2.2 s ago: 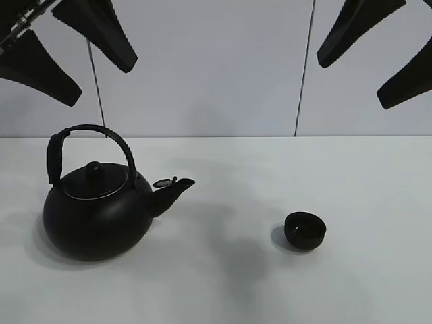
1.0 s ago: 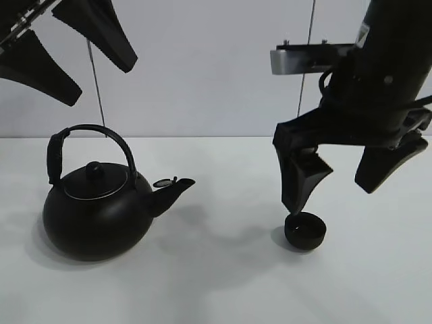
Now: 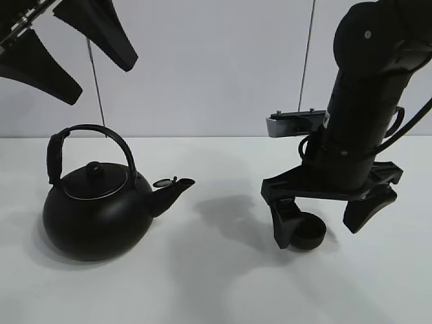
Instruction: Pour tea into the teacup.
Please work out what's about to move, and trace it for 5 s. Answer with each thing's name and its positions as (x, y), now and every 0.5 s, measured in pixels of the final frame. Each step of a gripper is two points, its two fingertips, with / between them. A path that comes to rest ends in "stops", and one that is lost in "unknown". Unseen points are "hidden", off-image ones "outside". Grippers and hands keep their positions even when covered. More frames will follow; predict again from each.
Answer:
small black teacup: (305, 231) (305, 231) (305, 231) (306, 231) (309, 232) (274, 204) (235, 175) (225, 204) (222, 212) stops
right gripper: (282, 246)/(351, 229) (276, 234)/(347, 223) (278, 236)/(347, 227) (284, 244)/(342, 236) (292, 244)/(335, 238) (256, 215)/(299, 212) (215, 185)/(258, 183) (206, 215)/(248, 213) (203, 223)/(244, 221) (200, 218)/(244, 217) (206, 200)/(259, 200)

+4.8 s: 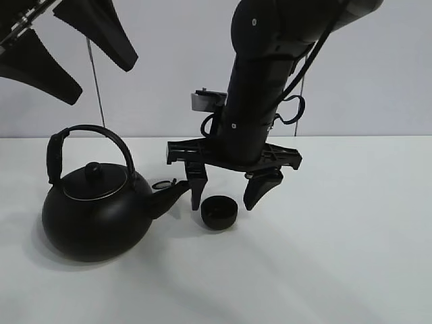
left gripper: (76, 98)/(132, 64) (76, 98)/(132, 64) (76, 98)/(132, 64) (76, 98)/(132, 64) (76, 98)/(132, 64) (76, 98)/(132, 64) (72, 54)/(102, 34) (64, 16)/(68, 10) (45, 51)/(48, 46) (30, 93)/(33, 90) (20, 71)/(23, 66)
right gripper: (195, 209)/(248, 208) (230, 183)/(282, 185) (265, 142)/(320, 141) (331, 128)/(395, 132) (361, 109)/(428, 116) (359, 108)/(427, 116) (356, 105)/(425, 114) (353, 102)/(421, 111) (350, 98)/(416, 107) (347, 95)/(414, 104) (346, 93)/(412, 103)

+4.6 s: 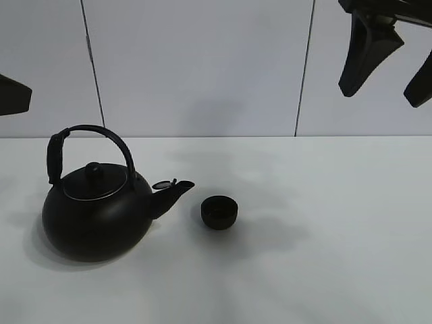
black teapot: (103, 205) (103, 205) (103, 205) (103, 205) (103, 205) (103, 205) (103, 205) (104, 196) (114, 175) (133, 167) (131, 161)
left gripper: (27, 102)/(30, 99) (18, 63)/(21, 58) (33, 78)/(37, 73) (64, 138)/(61, 147) (81, 174)/(66, 205) (77, 166)/(73, 192) (75, 164)/(78, 192) (69, 153)/(78, 183) (81, 130)/(89, 159) (104, 120)/(112, 149) (103, 115)/(119, 142)
right gripper: (346, 94)/(413, 104) (346, 93)/(412, 102) (345, 91)/(411, 101) (344, 90)/(410, 100) (344, 88)/(409, 99) (342, 87)/(407, 97) (341, 85)/(405, 95) (340, 84)/(404, 93) (340, 84)/(404, 93) (340, 83)/(404, 92) (338, 81)/(402, 91)

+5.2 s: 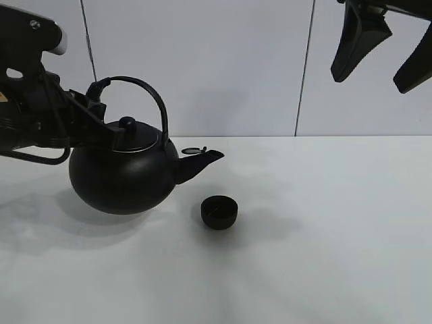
black teapot: (130, 159) (127, 160) (132, 169) (135, 175) (135, 173) (136, 173) (136, 170) (139, 164) stops
left gripper: (103, 113)/(121, 140) (97, 116)/(120, 136) (103, 125)/(126, 147) (111, 129)/(130, 159) (114, 125)/(129, 162) (117, 124)/(130, 164) (118, 121)/(132, 161) (122, 116)/(135, 155) stops

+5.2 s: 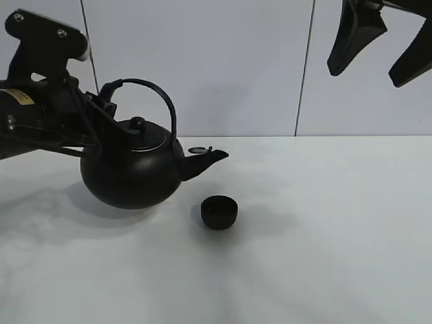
black teapot: (138, 157) (119, 159) (107, 182) (105, 205) (103, 208) stops
left gripper: (113, 111)/(136, 140) (85, 115)/(104, 140) (72, 137)/(90, 163) (70, 161)/(92, 187) (71, 155)/(90, 182) (73, 159)/(84, 187) (55, 162)/(53, 191) (42, 127)/(39, 149) (91, 46)/(112, 45) (94, 75)/(131, 61) (107, 78)/(160, 52)

